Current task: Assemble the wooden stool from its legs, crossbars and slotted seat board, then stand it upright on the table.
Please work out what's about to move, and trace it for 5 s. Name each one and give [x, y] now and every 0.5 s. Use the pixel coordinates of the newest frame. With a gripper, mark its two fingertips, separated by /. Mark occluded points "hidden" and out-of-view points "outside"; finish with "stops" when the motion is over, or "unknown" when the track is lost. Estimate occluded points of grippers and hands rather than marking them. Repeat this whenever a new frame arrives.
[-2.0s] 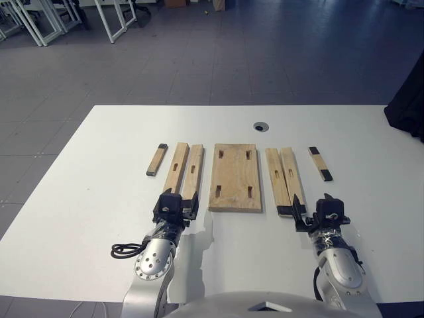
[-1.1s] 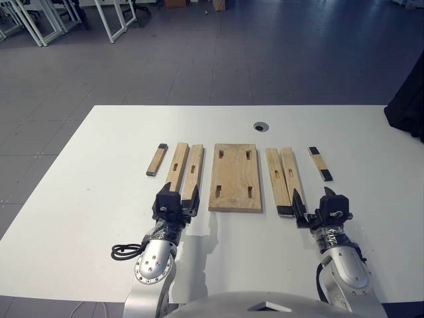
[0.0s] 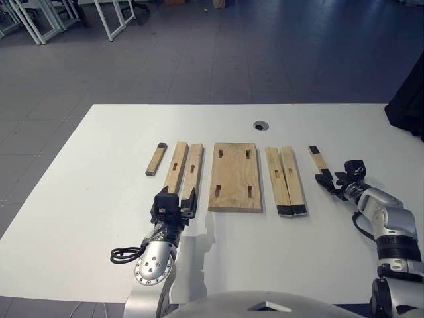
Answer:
short wooden crossbar with black ends: [321, 164] [321, 163] [343, 133] [313, 128] [269, 130] [225, 131] [225, 131] [174, 123] [158, 142] [164, 148] [161, 151]
left gripper: [167, 186]/[193, 187] [168, 183]/[195, 185] [188, 124]/[206, 121] [198, 111]/[214, 110] [204, 110]/[221, 112] [211, 108]/[229, 114] [212, 106]/[222, 108] [151, 94]/[162, 97] [149, 119]/[158, 123] [157, 127]/[165, 131] [155, 130]/[162, 134]
right gripper: [315, 175]/[336, 172] [319, 169]/[332, 166] [340, 141]/[353, 139] [311, 138]/[324, 135] [270, 141]/[282, 136] [229, 144]/[240, 136] [228, 143]/[239, 135] [237, 158]/[258, 146] [231, 171]/[253, 160] [229, 174]/[251, 162] [229, 174]/[251, 162]

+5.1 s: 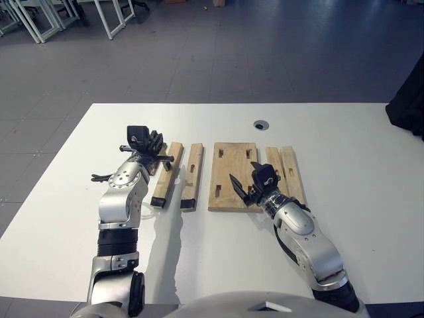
short wooden crossbar with black ends: [160, 152] [158, 155] [161, 158] [164, 159] [166, 158] [166, 158] [166, 158] [165, 150] [160, 114] [156, 78] [185, 69]
slotted wooden stool leg: [167, 175] [166, 177] [168, 179] [170, 180] [174, 180] [174, 180] [174, 180] [174, 174] [174, 141] [173, 109] [214, 97]
left gripper: [154, 131]/[162, 134] [152, 136]/[158, 138] [155, 138]/[162, 141] [157, 140]/[168, 143] [158, 141]/[178, 144] [135, 45]/[168, 44] [149, 125]/[178, 127] [148, 194]/[175, 200] [152, 164]/[176, 169] [156, 134]/[177, 138] [186, 133]/[203, 136]
right gripper: [229, 174]/[251, 162] [231, 174]/[252, 161] [231, 173]/[253, 161] [232, 172]/[254, 160] [233, 171]/[254, 158] [233, 171]/[256, 159] [234, 171]/[256, 159] [242, 171]/[264, 162] [253, 154]/[278, 148] [265, 138]/[291, 134] [259, 121]/[275, 123]

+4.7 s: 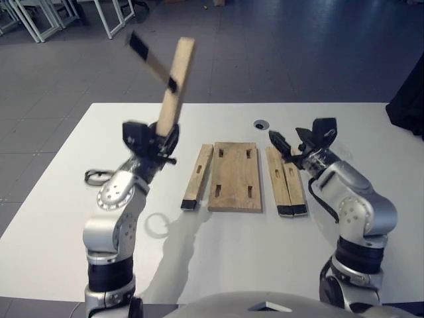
short wooden crossbar with black ends: [154, 63] [207, 73] [239, 79] [241, 77] [270, 72] [273, 74] [255, 108] [239, 136] [236, 142] [240, 145] [244, 146]
slotted wooden stool leg: [173, 96] [242, 97] [284, 100] [286, 104] [307, 92] [307, 95] [284, 122] [266, 144] [263, 147] [269, 149] [274, 150]
slotted wooden seat board: [235, 177] [235, 177] [235, 177] [235, 177] [235, 177] [233, 178] [224, 189] [218, 199] [219, 199] [224, 202] [229, 202]
left gripper: [158, 123]/[177, 125] [205, 140]/[221, 143] [230, 149]/[244, 152] [222, 146]/[237, 150] [209, 176]/[227, 197] [206, 178]/[216, 193] [196, 183]/[204, 198] [188, 188]/[194, 201] [189, 188]/[196, 201] [193, 189]/[200, 202] [198, 188]/[207, 202]
right gripper: [270, 131]/[297, 129] [252, 114]/[260, 119] [244, 106]/[243, 115] [252, 113]/[255, 123] [272, 101]/[278, 109] [274, 103]/[280, 111] [258, 131]/[265, 133] [245, 156]/[253, 151] [242, 162]/[251, 155] [247, 165]/[256, 157] [252, 166]/[261, 158]

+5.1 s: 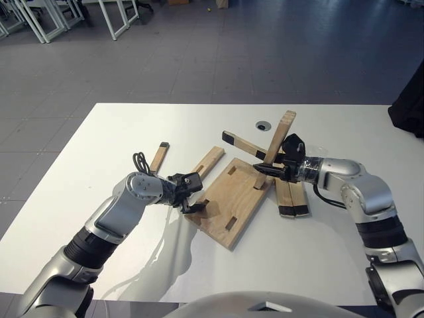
short wooden crossbar with black ends: [245, 146] [251, 142] [250, 143] [248, 147] [249, 146] [249, 146] [249, 146] [246, 146] [238, 146] [228, 148] [228, 148]
slotted wooden stool leg: [275, 150] [280, 149] [280, 150] [279, 151] [280, 150] [280, 150] [280, 150] [277, 147] [268, 142] [256, 136] [256, 136]
slotted wooden stool leg: [280, 182] [280, 182] [280, 182] [280, 182] [280, 182] [280, 182] [279, 178] [278, 175] stops
slotted wooden stool leg: [294, 181] [294, 181] [294, 181] [294, 181] [294, 181] [294, 181] [295, 181] [299, 180] [309, 179] [340, 108] [194, 87]
slotted wooden seat board: [230, 202] [230, 202] [230, 202] [229, 203] [231, 205] [231, 205] [231, 205] [234, 206] [239, 206] [246, 207] [246, 207]
left gripper: [199, 188]/[208, 202] [199, 188]/[208, 202] [198, 188]/[208, 202] [197, 187]/[207, 202] [189, 184]/[204, 207] [166, 203]/[179, 225] [178, 200]/[189, 220] [190, 199]/[199, 218] [202, 200]/[211, 221] [207, 201]/[221, 223] [221, 129]/[231, 144]
right gripper: [253, 166]/[262, 158] [277, 189]/[287, 173] outside [294, 80]/[307, 82] [335, 129]/[349, 133] [305, 223]/[329, 221] [297, 214]/[319, 210] [296, 205]/[316, 201] [306, 196]/[324, 194] [333, 133]/[356, 133] [240, 152]/[260, 131]

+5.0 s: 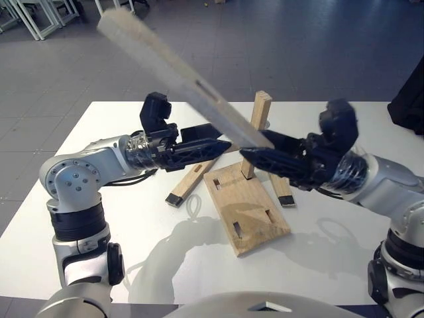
short wooden crossbar with black ends: [228, 148] [228, 148] [228, 148] [228, 148] [228, 148] [237, 146] [237, 146] [234, 147] [228, 148] [230, 149] [232, 150]
slotted wooden stool leg: [256, 136] [256, 136] [256, 136] [256, 136] [256, 136] [267, 138] [267, 138] [263, 138] [257, 137] [259, 138] [261, 138]
slotted wooden stool leg: [194, 87] [187, 107] [170, 102] [161, 106] [187, 148] [190, 152] [189, 143] [194, 148] [194, 151] [198, 150] [202, 148]
left gripper: [221, 129]/[231, 144] [224, 121]/[220, 140] [206, 106]/[201, 118] [194, 104]/[189, 111] [203, 148]/[209, 160] [204, 151]/[210, 160] [205, 142]/[210, 152] [209, 147]/[213, 158] [207, 151]/[211, 164] [210, 151]/[214, 163] [213, 152]/[217, 162]
right gripper: [240, 152]/[260, 131] [229, 164]/[246, 144] [242, 170]/[252, 148] [250, 189]/[256, 164] [238, 262]/[250, 231] [238, 266]/[248, 233] [246, 270]/[253, 236] [253, 273]/[258, 238] [254, 266]/[261, 233] [253, 239]/[262, 214] [251, 212]/[263, 195]

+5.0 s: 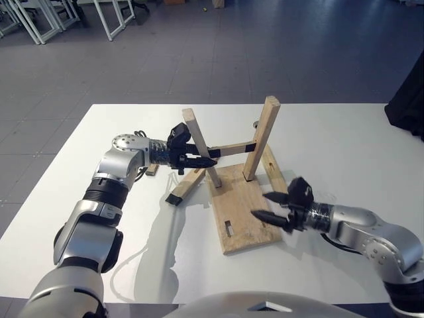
short wooden crossbar with black ends: [232, 150] [233, 150] [235, 150] [233, 149] [233, 147] [237, 147] [240, 148] stops
short wooden crossbar with black ends: [157, 160] [157, 160] [157, 160] [157, 160] [157, 160] [157, 160] [157, 160] [157, 160] [164, 130] [181, 55] [202, 19]
slotted wooden stool leg: [261, 138] [263, 139] [264, 139] [263, 138] [263, 136] [267, 137] [271, 138] stops
slotted wooden stool leg: [202, 148] [203, 148] [204, 148] [203, 147] [203, 145] [207, 145] [211, 145] stops
left gripper: [213, 152]/[217, 162] [214, 152]/[219, 162] [215, 152]/[220, 163] [214, 151]/[219, 162] [213, 148]/[219, 160] [203, 151]/[207, 168] [174, 159]/[183, 172] [146, 165]/[163, 165] [154, 135]/[170, 137] [168, 55]/[191, 61] [187, 22]/[211, 30]
right gripper: [251, 212]/[263, 195] [232, 168]/[247, 158] [226, 143]/[244, 136] [257, 143]/[272, 136] [265, 183]/[276, 173] [254, 228]/[263, 215] [240, 235]/[251, 223] [238, 224]/[249, 212] [235, 178]/[248, 169] [231, 84]/[248, 79] [228, 17]/[245, 15]

